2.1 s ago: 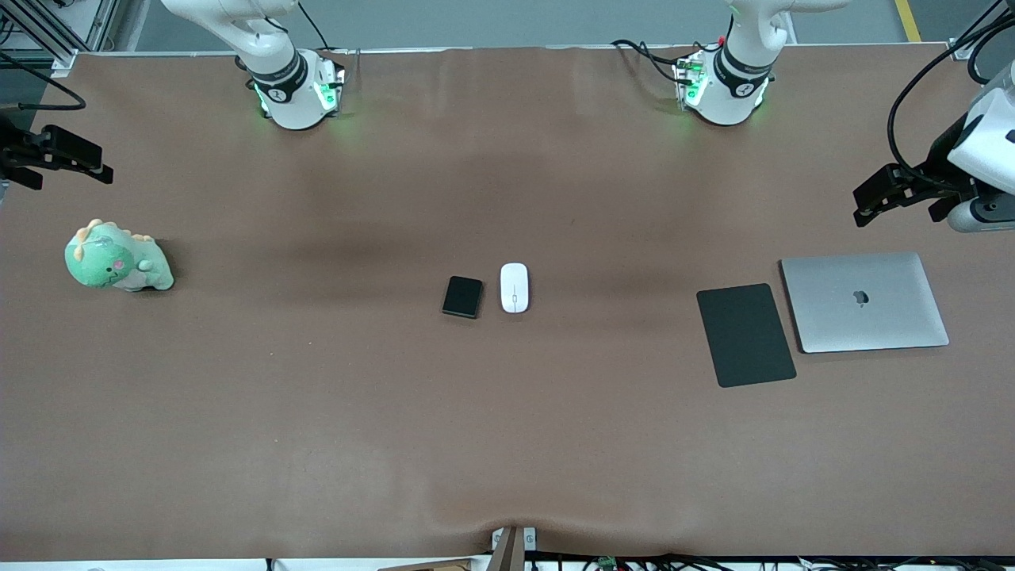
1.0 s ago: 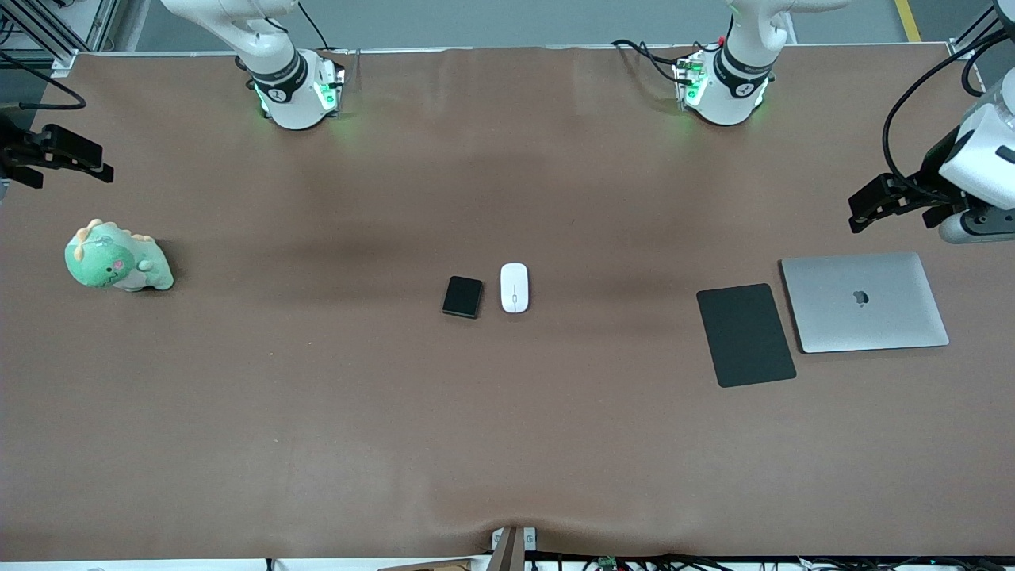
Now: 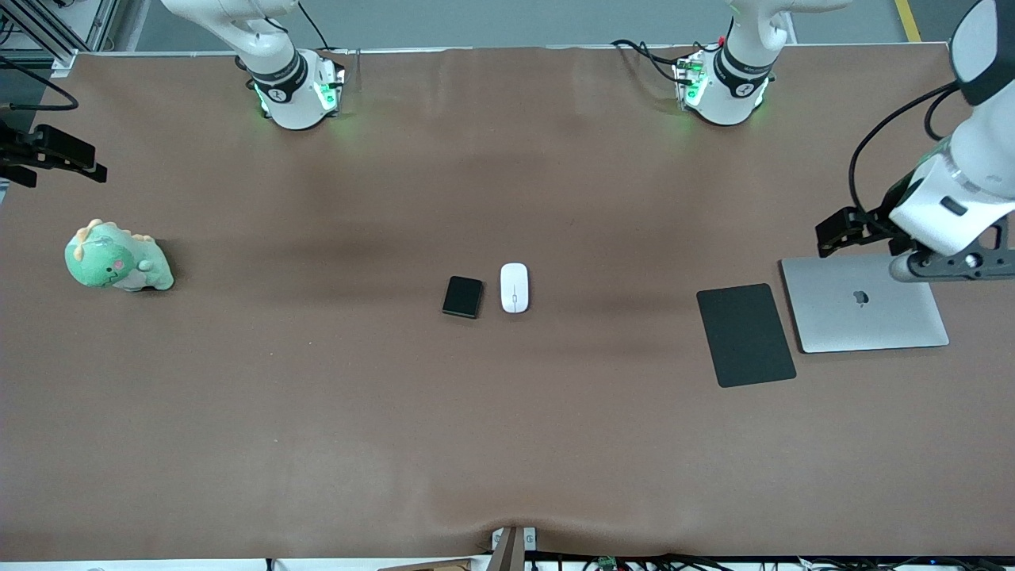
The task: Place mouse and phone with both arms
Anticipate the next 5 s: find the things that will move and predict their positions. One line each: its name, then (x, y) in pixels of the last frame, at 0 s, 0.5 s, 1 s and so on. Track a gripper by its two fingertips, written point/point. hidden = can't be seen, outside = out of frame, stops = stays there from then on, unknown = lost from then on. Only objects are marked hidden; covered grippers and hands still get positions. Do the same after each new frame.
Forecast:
robot's left gripper: (824, 251)/(889, 249) (773, 265)/(835, 268) (741, 288)/(800, 289) (679, 308)/(734, 304) (622, 316)/(672, 311) (559, 313)/(606, 307) (506, 300)/(550, 299) (490, 292)/(531, 292) (490, 287)/(530, 285) (494, 291)/(534, 289) (505, 290)/(530, 288)
robot's right gripper: (39, 181)/(104, 176) (39, 180)/(103, 175) (35, 179)/(100, 175) (34, 179)/(99, 175) (29, 181)/(94, 177) (38, 190)/(102, 186) (64, 208)/(125, 204) (105, 230)/(161, 225) (160, 248)/(212, 242) (194, 252)/(245, 247) (231, 259)/(281, 257)

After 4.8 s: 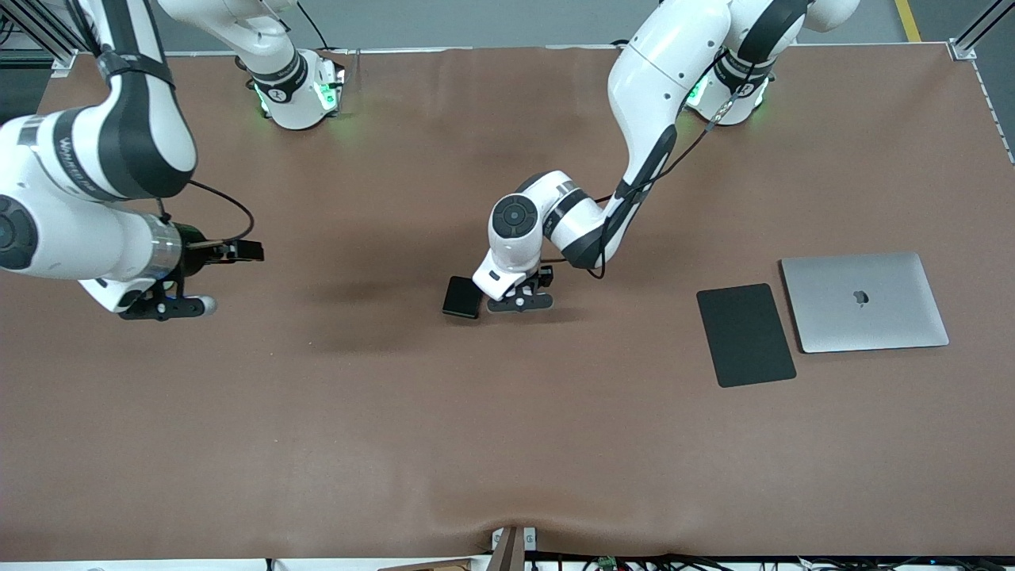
white computer mouse: (514, 287) hidden hidden (738, 356) (749, 352) (756, 349) (752, 336) stops
small black phone: (463, 297) (463, 297) (463, 297) (463, 297) (463, 297) (463, 297) (463, 297) (463, 297) (463, 297) (456, 297) (403, 299)
robot's left gripper: (502, 290)/(531, 288) (520, 302)/(546, 299) (639, 353)/(669, 348) (736, 369)/(763, 365) (735, 358)/(760, 355) (744, 357)/(770, 354) (738, 341)/(764, 339) (733, 338)/(762, 336) (756, 358)/(803, 354) (817, 351)/(874, 344) (825, 306)/(889, 300)
robot's right gripper: (212, 258)/(262, 254) (264, 260)/(314, 259) (303, 267)/(352, 266) (352, 275)/(397, 277) (392, 287)/(435, 289) (417, 293)/(458, 296) (434, 298)/(474, 301) (441, 298)/(480, 301) (449, 296)/(481, 298) (438, 292)/(471, 295) (386, 293)/(420, 301)

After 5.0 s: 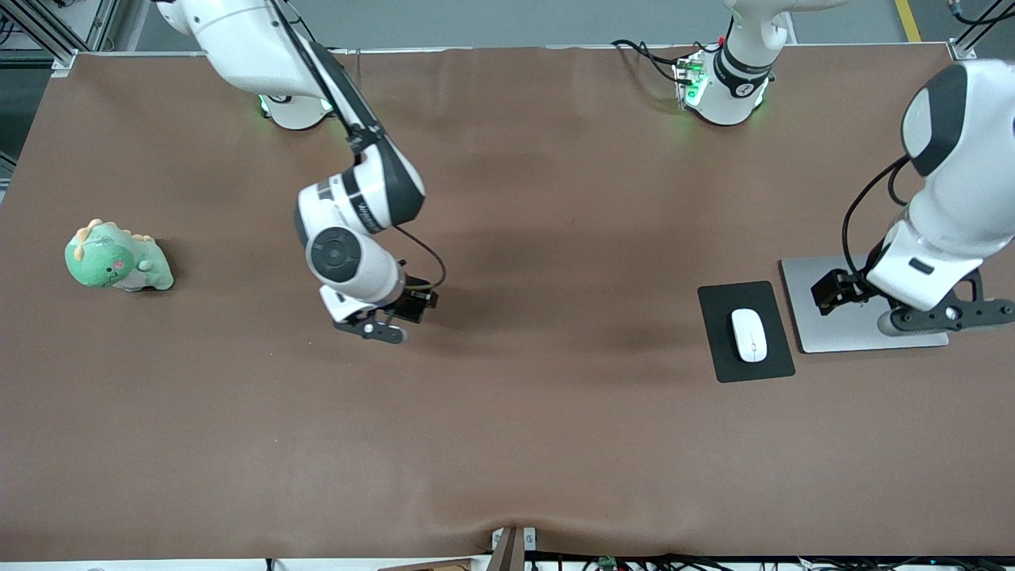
small black phone: (408, 300) (358, 295) (314, 291) (273, 289) (238, 284) (227, 279) stops
robot's left gripper: (824, 309)/(888, 303) (814, 293)/(877, 288) (821, 284)/(885, 279) (830, 268)/(895, 261) (829, 243)/(897, 238) (845, 228)/(912, 223) (861, 211)/(930, 207) (853, 214)/(922, 210) (860, 219)/(928, 214) stops
robot's right gripper: (390, 293)/(424, 301) (345, 289)/(379, 296) (304, 288)/(337, 293) (254, 284)/(287, 288) (218, 281)/(250, 283) (209, 278)/(241, 280) (214, 276)/(245, 278) (201, 280)/(240, 281) (169, 288)/(213, 287) (139, 297)/(189, 292) (100, 301)/(157, 294)

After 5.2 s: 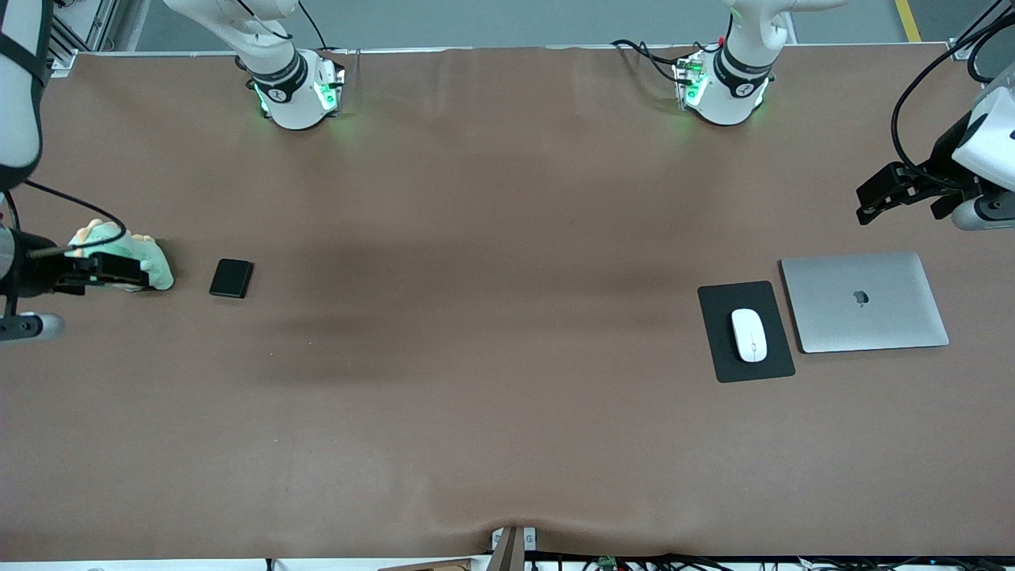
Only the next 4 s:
robot's right gripper: (86, 289)/(145, 281) (56, 237)/(122, 228) (56, 191)/(124, 183) (63, 158)/(128, 159) (39, 161)/(105, 163) (28, 164)/(92, 166) stops

